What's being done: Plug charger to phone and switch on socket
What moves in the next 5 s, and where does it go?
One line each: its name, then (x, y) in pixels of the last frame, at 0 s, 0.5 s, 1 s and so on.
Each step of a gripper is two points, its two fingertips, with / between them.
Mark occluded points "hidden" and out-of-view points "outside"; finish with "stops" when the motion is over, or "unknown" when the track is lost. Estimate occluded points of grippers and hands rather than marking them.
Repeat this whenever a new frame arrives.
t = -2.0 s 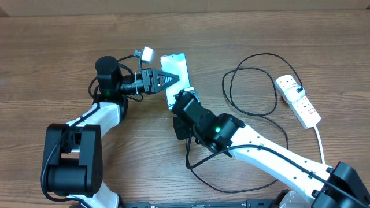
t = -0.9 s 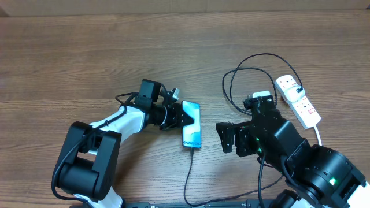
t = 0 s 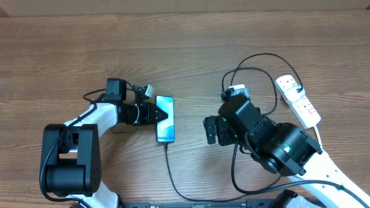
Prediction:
robot's left gripper: (163, 117)/(168, 116) (163, 118)/(166, 117) (159, 119)/(165, 117) (164, 114)/(169, 113) (162, 114)/(167, 113) (158, 116)/(165, 114) (150, 111)/(159, 107) (112, 82)/(128, 79) (63, 158)/(104, 152) (59, 183)/(101, 173) (59, 186)/(100, 176)
robot's right gripper: (207, 123)/(239, 117) (207, 123)/(239, 117) (207, 123)/(239, 117) (207, 123)/(239, 117) (208, 124)/(239, 117) (208, 125)/(240, 118) (197, 106)/(211, 103) (261, 130)/(261, 130) (309, 114)/(309, 114) (312, 102)/(312, 102) (306, 100)/(306, 101)

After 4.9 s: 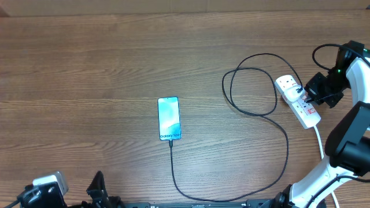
robot's left gripper: (59, 184)/(101, 173) (56, 203)/(98, 194) outside/(97, 205) outside outside outside outside outside (63, 131)/(101, 126) (87, 123)/(118, 118) (93, 125)/(123, 120)
robot's right gripper: (306, 101)/(306, 101) (307, 97)/(307, 97) (304, 99)/(304, 99) (304, 98)/(304, 98) (300, 102)/(300, 102) outside outside outside outside outside outside

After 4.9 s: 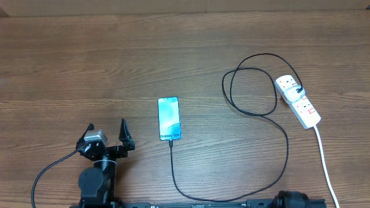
robot's right gripper: outside outside outside outside outside outside outside (314, 114)/(341, 113) (285, 109)/(308, 116) (281, 111)/(303, 119) (282, 111)/(304, 119)

